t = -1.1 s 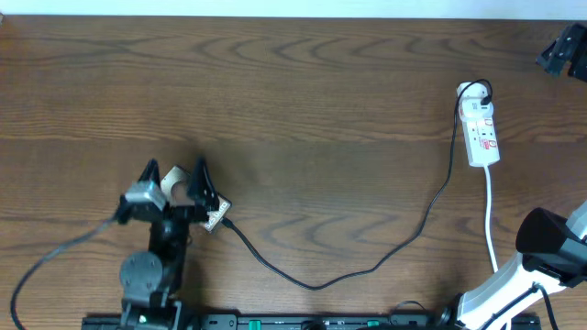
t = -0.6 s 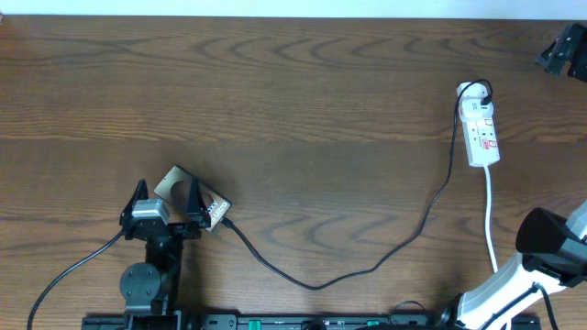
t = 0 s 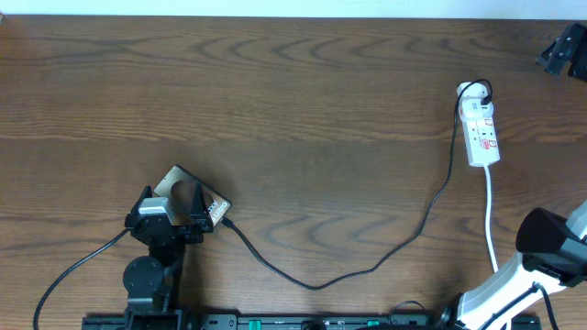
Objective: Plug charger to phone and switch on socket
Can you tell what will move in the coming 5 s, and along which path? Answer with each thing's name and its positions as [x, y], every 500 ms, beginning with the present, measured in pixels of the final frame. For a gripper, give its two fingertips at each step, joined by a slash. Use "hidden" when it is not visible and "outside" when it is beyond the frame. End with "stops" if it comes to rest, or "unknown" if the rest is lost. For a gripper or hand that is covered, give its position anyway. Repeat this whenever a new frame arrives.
robot's right gripper: [542, 56]/outside [542, 56]/outside [542, 56]/outside [542, 53]/outside [492, 41]/[546, 50] [438, 110]/[485, 110] [425, 172]/[474, 168] [415, 193]/[464, 185] [420, 190]/[471, 182] stops

